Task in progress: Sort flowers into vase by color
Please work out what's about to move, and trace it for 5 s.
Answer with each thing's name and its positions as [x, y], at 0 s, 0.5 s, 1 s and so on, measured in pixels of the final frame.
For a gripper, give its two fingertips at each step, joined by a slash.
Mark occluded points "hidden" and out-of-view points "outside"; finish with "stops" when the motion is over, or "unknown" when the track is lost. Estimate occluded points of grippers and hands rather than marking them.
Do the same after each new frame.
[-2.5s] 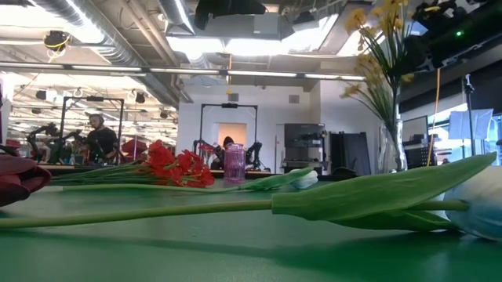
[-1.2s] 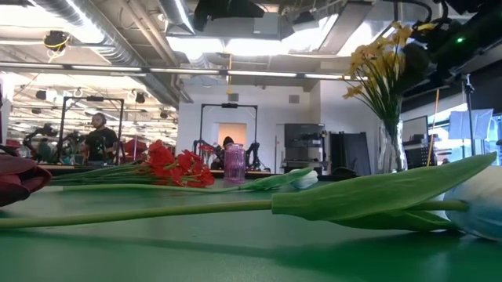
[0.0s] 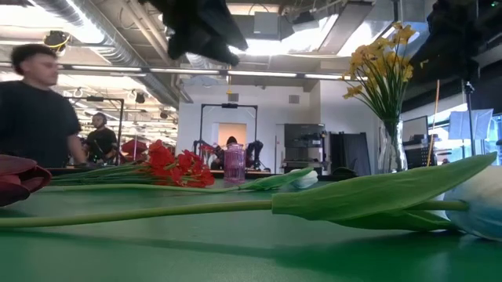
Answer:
red flower bunch: [151, 168] [151, 168] [151, 168] [152, 169] [156, 169] [165, 158] [200, 104] [234, 50] [253, 24] [247, 42] [243, 59]
robot's left gripper: [239, 64]/[248, 53] [213, 112]/[221, 108] [116, 135]/[119, 139] [81, 159]/[81, 163] [67, 192]/[68, 196] [87, 187]/[87, 188] [165, 132]/[165, 132] [241, 40]/[241, 40] [275, 23]/[275, 23] [250, 70]/[250, 70] [240, 78]/[240, 78]
robot's right gripper: [408, 64]/[413, 81] [417, 39]/[413, 64] [445, 27]/[426, 56] [439, 38]/[422, 64] [437, 38]/[421, 64] [434, 39]/[419, 64] [434, 39]/[419, 64] [434, 40]/[419, 64] [429, 40]/[415, 62] [422, 40]/[410, 60] [422, 40]/[410, 60]

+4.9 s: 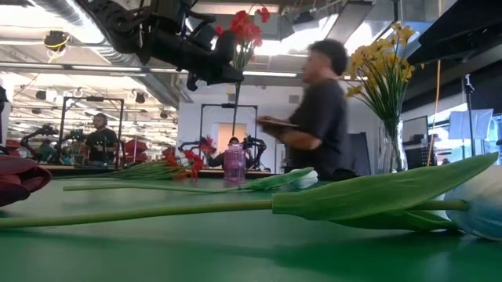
red flower bunch: [242, 56] [244, 68] [246, 81] [248, 85] [249, 87] [251, 96] [241, 101] [227, 103] stops
robot's left gripper: [241, 78]/[241, 78] [244, 89]/[244, 89] [244, 97]/[244, 96] [242, 102]/[244, 102] [244, 104]/[245, 104] [237, 104]/[243, 102] [201, 91]/[207, 88] [149, 114]/[153, 112] [91, 103]/[83, 92] outside outside

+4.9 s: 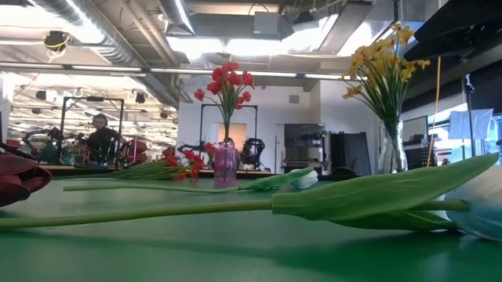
dark red tulip: [20, 179] [20, 176] [20, 173] [21, 174] [22, 175] [37, 156] [93, 76] hidden [232, 43] [237, 57] [240, 65]
robot's left gripper: outside outside outside outside outside outside [96, 75]/[96, 75] [209, 16]/[209, 16] [234, 23]/[234, 23] [244, 51]/[244, 50] [244, 62]/[244, 62]

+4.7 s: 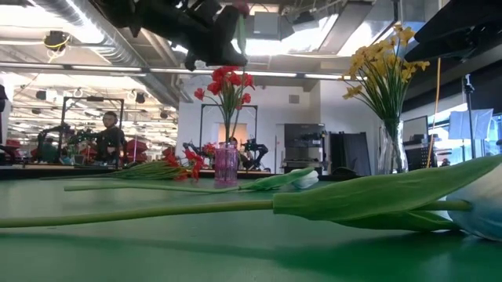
pink glass vase: [225, 163] [225, 163] [225, 163] [224, 163] [224, 163] [224, 163] [224, 163] [224, 163] [224, 163] [223, 163] [210, 163]
dark red tulip: [240, 67] [239, 65] [236, 71] [230, 84] [224, 91] stops
robot's left gripper: [245, 62]/[245, 62] [243, 58]/[243, 58] [241, 61]/[241, 61] [230, 87]/[230, 87] [227, 94]/[230, 92] [221, 103]/[228, 100] [228, 88]/[231, 87] [229, 88]/[229, 88] [226, 92]/[227, 92] stops

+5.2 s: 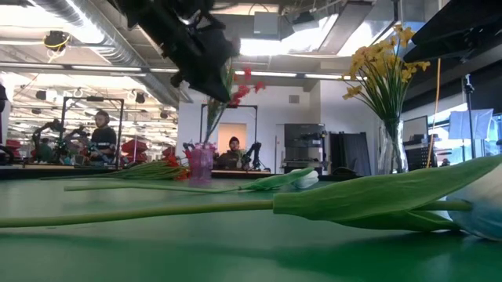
red flower bunch: [221, 104] [173, 100] [177, 100] [177, 100] [184, 104] [204, 103] [211, 103] stops
pink glass vase: [201, 163] [199, 164] [206, 164] [206, 164] [214, 165] [231, 165] [238, 165] stops
robot's left gripper: [227, 102]/[227, 102] [226, 95]/[226, 95] [225, 87]/[225, 87] [227, 89]/[227, 89] [234, 87]/[234, 87] [236, 85]/[236, 85] [234, 87]/[234, 87] [233, 90]/[235, 89] [231, 92]/[238, 88] [222, 100]/[229, 97] [207, 78]/[213, 76]

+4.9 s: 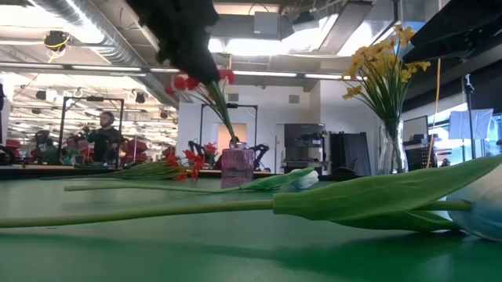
pale blue tulip: [347, 204] [347, 204] [347, 204] [347, 204] [347, 204] [347, 204] [347, 204] [347, 204] [296, 202] [212, 201] [212, 201]
robot's left gripper: [211, 82]/[218, 79] [173, 85]/[179, 84] [128, 91]/[133, 96] [128, 134]/[130, 137] [149, 117]/[149, 114] [156, 108]/[155, 103] [159, 106]/[160, 100] [159, 106]/[160, 100] [166, 100]/[167, 93] [214, 12]/outside outside
robot's right gripper: [414, 40]/[405, 59] [414, 41]/[406, 59] [421, 42]/[410, 62] [422, 49]/[412, 66] outside/[495, 53] outside outside outside outside outside outside

